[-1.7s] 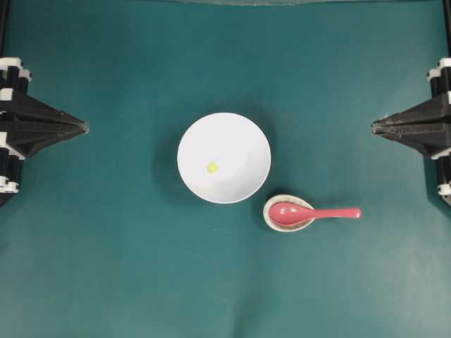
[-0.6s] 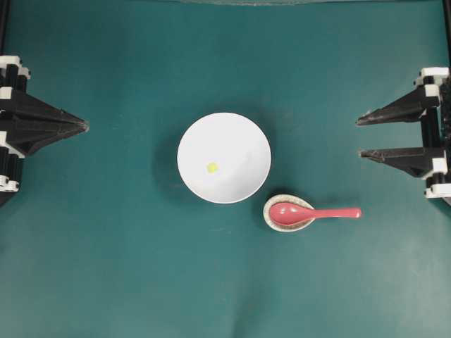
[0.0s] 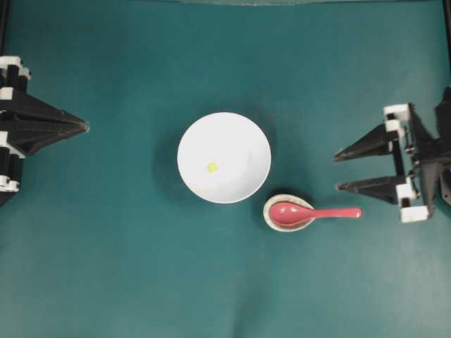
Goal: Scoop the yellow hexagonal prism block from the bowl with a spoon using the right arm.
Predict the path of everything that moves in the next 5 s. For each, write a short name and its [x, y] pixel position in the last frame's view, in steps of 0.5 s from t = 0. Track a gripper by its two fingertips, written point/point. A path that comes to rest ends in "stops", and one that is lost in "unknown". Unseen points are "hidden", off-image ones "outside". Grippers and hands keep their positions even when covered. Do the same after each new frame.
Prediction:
red spoon: [309, 213] [309, 213] [309, 213] [309, 213] [309, 213] [309, 213] [308, 214] [307, 213] [306, 209] [295, 199] [275, 176]
right gripper: [333, 158]/[335, 187] [329, 184]/[332, 209] [326, 197]/[329, 221] [323, 201]/[324, 225] [324, 202]/[325, 224] [324, 204]/[325, 223] [323, 206]/[324, 220] [325, 204]/[325, 219] [328, 198]/[328, 214] [318, 187]/[319, 203] [299, 165]/[298, 180]

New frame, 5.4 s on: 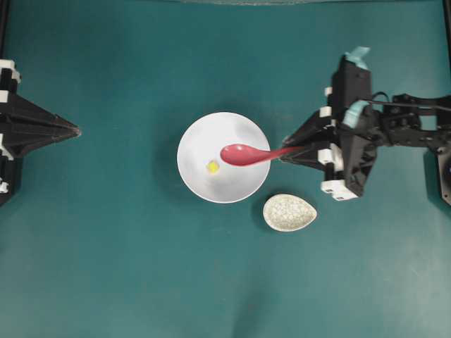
red spoon: [259, 154] [245, 158] [242, 156] [248, 160] [246, 157] [235, 156] [228, 155] [225, 154] [225, 152] [244, 161] [249, 168]
right gripper: [283, 143]/[280, 158] [264, 146]/[261, 160] [258, 144]/[256, 156] [262, 149]/[260, 161] [261, 146]/[259, 159] [250, 146]/[248, 158] [243, 146]/[242, 158] [240, 145]/[239, 157] [243, 143]/[241, 155] [260, 151]/[259, 163] [262, 159]/[261, 169]

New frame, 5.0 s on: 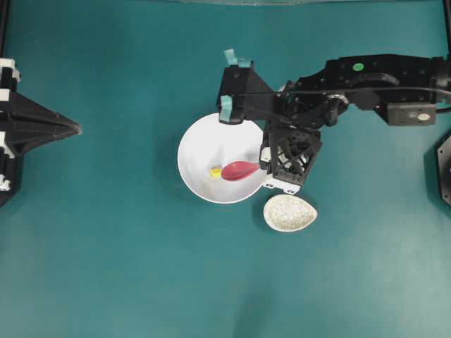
red spoon: [249, 168] [254, 163] [248, 162] [238, 166] [229, 165] [223, 162] [224, 157] [229, 150] [253, 144] [264, 150] [262, 152]
yellow hexagonal block: [216, 172] [216, 172] [216, 172] [207, 171] [202, 162] [207, 153] hidden [221, 159] stops
left gripper: [82, 127]/[82, 132] [82, 121]/[82, 126] [82, 121]/[82, 125] [82, 121]/[82, 125] [82, 121]/[82, 126] [82, 121]/[82, 126] [82, 121]/[82, 126] [82, 120]/[82, 124] stops
right gripper: [262, 159]/[261, 169] [264, 156]/[262, 165] [258, 155]/[256, 165] [248, 159]/[247, 169] [240, 158]/[238, 168] [235, 155]/[234, 165] [236, 150]/[235, 160] [242, 143]/[241, 153] [263, 137]/[262, 147] [273, 144]/[272, 153] [270, 145]/[269, 155]

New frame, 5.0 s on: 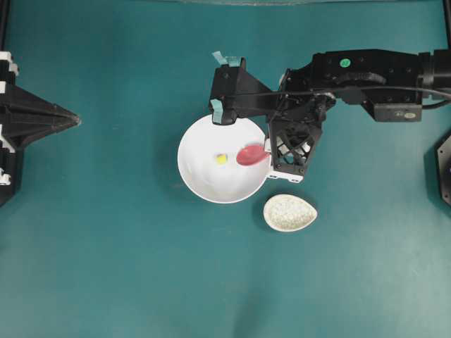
red spoon: [262, 152] [256, 156] [248, 157] [238, 156] [228, 155] [219, 154] [215, 152] [212, 151] [213, 151] stops
yellow hexagonal block: [221, 159] [221, 159] [218, 158] [209, 155] [200, 153] [191, 152] [186, 150] [183, 149] [183, 148] [190, 150] [190, 150]
white bowl: [224, 158] [224, 158] [224, 158] [224, 158] [223, 157] [220, 155] [217, 154] [216, 154] [214, 152] [217, 154] [221, 155]
right gripper: [270, 145]/[268, 155] [263, 149]/[262, 159] [256, 151]/[254, 161] [247, 150]/[245, 160] [238, 149]/[236, 159] [231, 148]/[229, 158] [227, 146]/[226, 156] [225, 146]/[224, 156] [228, 145]/[226, 156] [230, 145]/[228, 156] [232, 145]/[229, 157]

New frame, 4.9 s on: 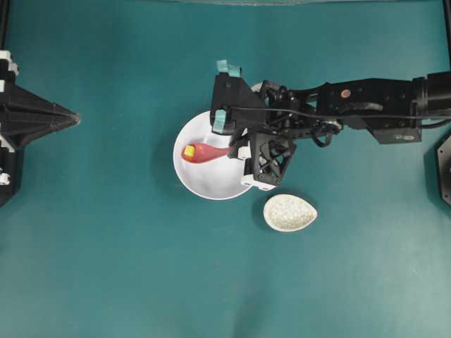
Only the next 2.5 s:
red spoon: [215, 152] [219, 150] [221, 156] [221, 154] [227, 148] [231, 144]
yellow hexagonal block: [190, 151] [193, 149] [195, 154] [196, 151] [203, 145] [206, 139]
right gripper: [230, 145]/[228, 157] [236, 144]/[234, 156] [237, 148]/[235, 161] [238, 147]/[236, 160] [246, 143]/[245, 155] [252, 137]/[250, 150]

